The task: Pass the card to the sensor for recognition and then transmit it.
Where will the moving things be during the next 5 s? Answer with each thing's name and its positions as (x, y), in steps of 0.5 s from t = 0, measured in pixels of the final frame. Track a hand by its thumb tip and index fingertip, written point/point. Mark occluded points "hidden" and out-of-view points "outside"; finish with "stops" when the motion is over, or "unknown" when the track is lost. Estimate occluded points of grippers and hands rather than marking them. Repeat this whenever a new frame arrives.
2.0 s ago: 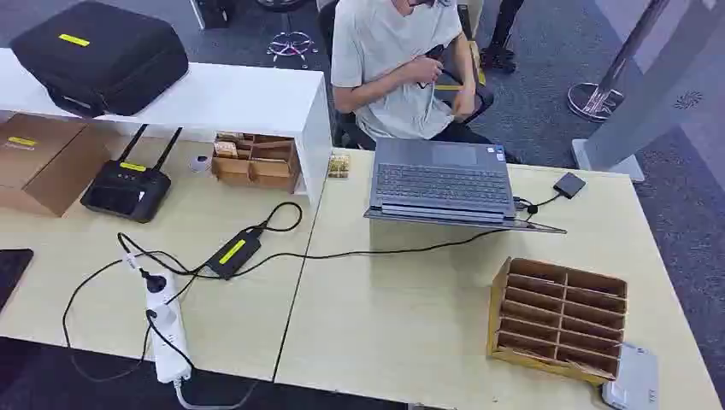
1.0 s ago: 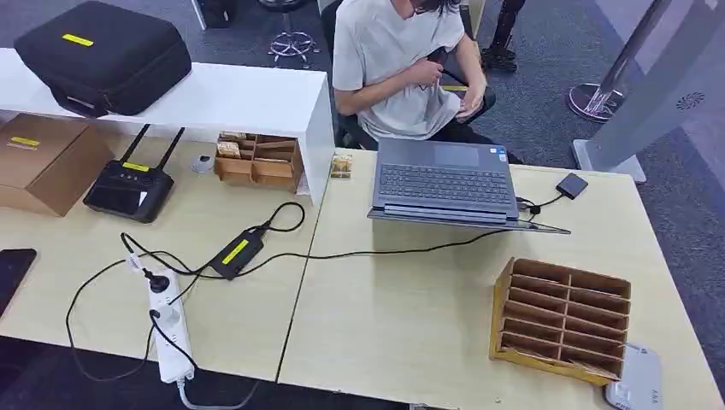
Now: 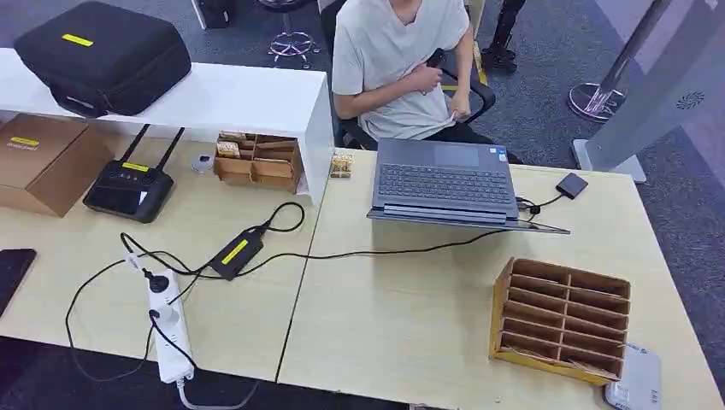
yellow printed card: (340, 165) (340, 165) (340, 165) (340, 165) (340, 165) (340, 165) (340, 163) (342, 156) (445, 151) (498, 181) (515, 183)
dark smartphone: (432, 66) (452, 94) hidden (449, 133) (449, 133) (450, 129) hidden hidden hidden hidden hidden
robot hand: outside outside outside outside (621, 267)/(699, 194) (574, 223)/(622, 146) (540, 202)/(557, 126) (517, 195)/(523, 120) (510, 197)/(517, 123) (510, 201)/(517, 123) (512, 190)/(512, 150)
human hand on the left: (438, 69)/(442, 77) (452, 92)/(460, 104) (451, 135)/(457, 144) (447, 134)/(455, 143) stops
human hand on the right: (451, 111)/(453, 120) (457, 112)/(457, 122) (457, 117)/(462, 125) (453, 122)/(450, 131) (453, 122)/(452, 131) (453, 120)/(459, 134) (347, 153)/(343, 170) (347, 146)/(348, 159) (455, 144)/(451, 153) (495, 171)/(485, 178) (504, 175)/(495, 183)

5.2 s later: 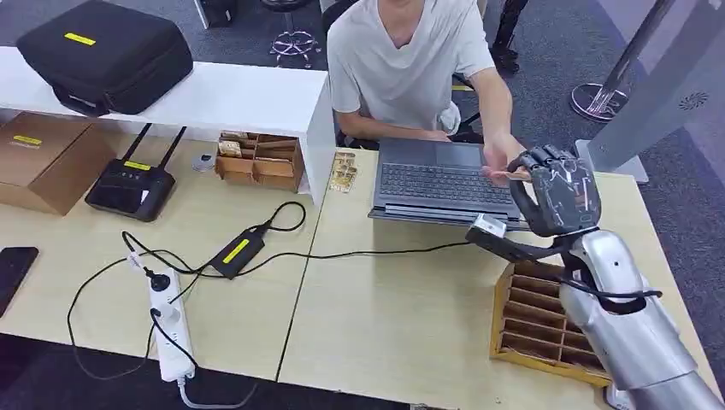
yellow printed card: (513, 176) (524, 180) (535, 185) (604, 202) (639, 235) (667, 272) (690, 305) (694, 323) (698, 331) (683, 362) (675, 380)
dark smartphone: hidden hidden hidden hidden hidden hidden hidden hidden (461, 136) (446, 136) (451, 138)
robot hand: (514, 181)/(510, 168) (518, 186)/(513, 173) (524, 188)/(522, 178) (592, 204)/(591, 194) (628, 237)/(628, 226) (656, 274)/(656, 263) (679, 307)/(679, 296) (682, 324)/(683, 313) (687, 332)/(689, 322) (673, 365)/(673, 354) (665, 383)/(666, 372)
human hand on the left: (444, 135)/(452, 144) (444, 136)/(452, 144) (444, 135)/(452, 144) (444, 135)/(452, 144) (442, 135)/(450, 144) (440, 136)/(448, 145) (438, 136)/(446, 145) (434, 137)/(443, 145) (466, 136)/(460, 143) (454, 134)/(450, 142) (450, 136)/(451, 144)
human hand on the right: (500, 171)/(493, 179) (393, 137)/(385, 146) (344, 154)/(343, 169) (343, 151)/(344, 164) (371, 146)/(375, 158) (408, 141)/(414, 151) (437, 137)/(445, 145) (438, 138)/(445, 146) (441, 129)/(451, 138) stops

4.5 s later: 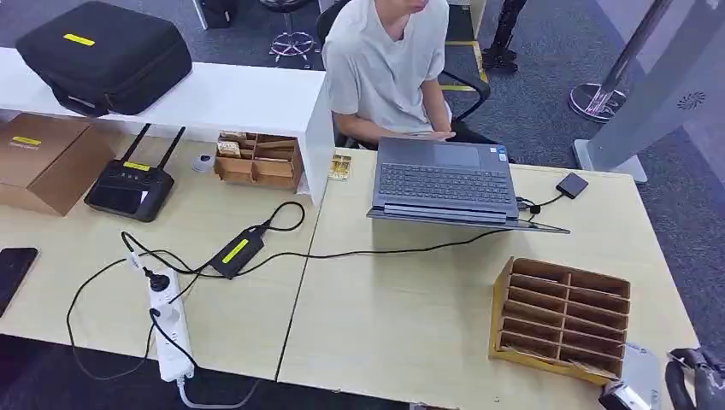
yellow printed card: (683, 362) (675, 380) (666, 398) (682, 387) (697, 377) (698, 316) (696, 241) (645, 175) (571, 143) (498, 141) (419, 144)
robot hand: (673, 365)/(673, 354) (665, 383)/(666, 372) (657, 402)/(659, 390) (671, 390)/(675, 379) (685, 378)/(690, 368) (689, 318)/(695, 307) (691, 245)/(696, 233) (645, 180)/(648, 166) (575, 150)/(575, 134) (543, 152)/(541, 123) (532, 162)/(529, 114)
human hand on the left: (454, 134)/(450, 142) (450, 136)/(451, 144) (445, 139)/(452, 146) (444, 139)/(451, 146) (442, 139)/(450, 146) (439, 139)/(446, 146) stops
human hand on the right: (439, 130)/(449, 138) (438, 131)/(448, 139) (437, 133)/(447, 140) (437, 133)/(447, 141) (437, 134)/(446, 141) (455, 137)/(467, 143) (477, 140)/(492, 144) (521, 125)/(525, 137) (539, 128)/(531, 145) (492, 137)/(485, 152) (421, 136)/(419, 149)

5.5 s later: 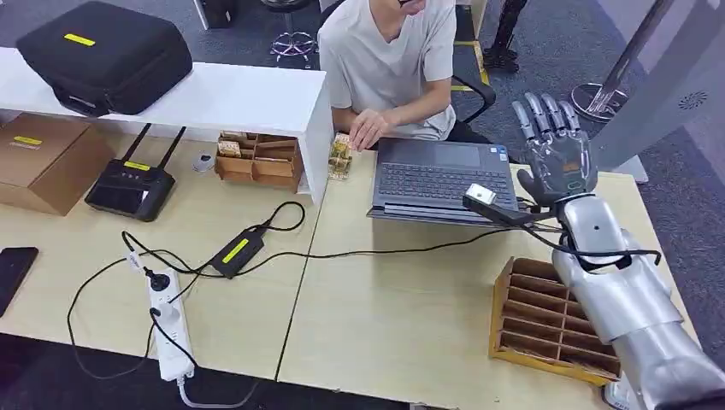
yellow printed card: (341, 148) (340, 159) (339, 169) stops
dark smartphone: hidden hidden hidden hidden hidden (447, 140) (454, 140) (464, 137) stops
robot hand: (521, 173)/(517, 104) (551, 228)/(580, 163) (580, 283)/(643, 221) (597, 311)/(672, 253) (611, 345)/(687, 287) (617, 379)/(679, 319) (602, 387)/(667, 324) (596, 391)/(653, 327) (606, 398)/(638, 329) (602, 399)/(618, 329) (589, 396)/(601, 326)
human hand on the left: (433, 139)/(441, 146) (433, 139)/(441, 146) (433, 139)/(441, 146) (433, 139)/(441, 146) (433, 139)/(441, 146) (434, 137)/(443, 145) (442, 138)/(450, 145) (452, 139)/(458, 145) stops
human hand on the right: (350, 135)/(352, 147) (348, 144)/(349, 157) (346, 154)/(347, 167) (371, 117)/(369, 127) (403, 108)/(404, 116) (435, 133)/(445, 142) stops

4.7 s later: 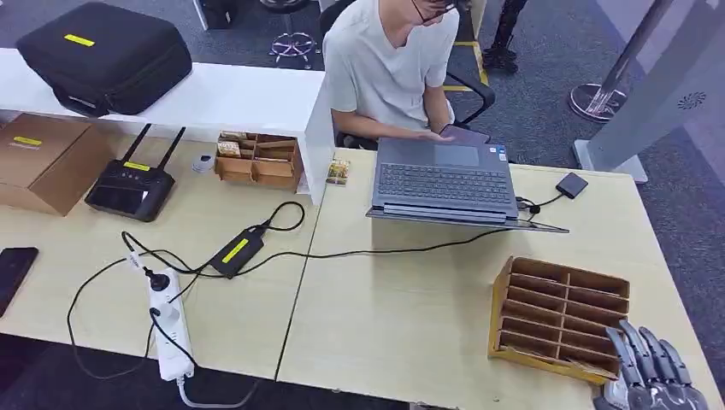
yellow printed card: (590, 369) (590, 369) (590, 369) (590, 369) (590, 369) (592, 367) (592, 366) (589, 350) (585, 333) (582, 323) (581, 280)
robot hand: (598, 400)/(609, 330) (582, 393)/(595, 324) (592, 398)/(604, 328) (593, 400)/(603, 332) (599, 384)/(604, 348) (602, 373)/(604, 358) (603, 371)/(605, 358) (602, 354)/(603, 341) (601, 336)/(602, 324) (599, 325)/(603, 314) (599, 283)/(598, 271)

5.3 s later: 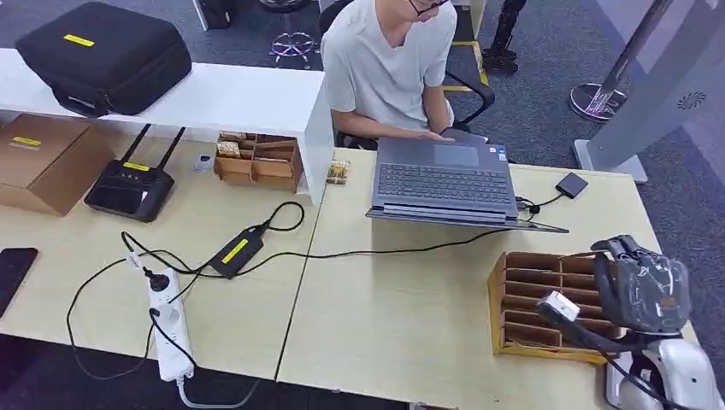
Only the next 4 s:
yellow printed card: (580, 255) (577, 240) (575, 226) (579, 206) (581, 192) (514, 171) (403, 146) (371, 157) (339, 168)
robot hand: (599, 257)/(595, 246) (595, 242)/(591, 230) (591, 226)/(588, 215) (598, 209)/(594, 198) (602, 199)/(598, 188) (593, 205)/(605, 174) (585, 214)/(618, 152) outside outside
human hand on the left: (455, 139)/(460, 145) (448, 139)/(455, 145) (441, 139)/(450, 146) stops
human hand on the right: (434, 128)/(445, 138) (470, 125)/(481, 133) (506, 123)/(516, 128) (549, 161)/(557, 167) (575, 189)/(581, 196) (515, 166)/(516, 175) (412, 138)/(408, 152) (376, 148)/(374, 162) (339, 159)/(340, 173)

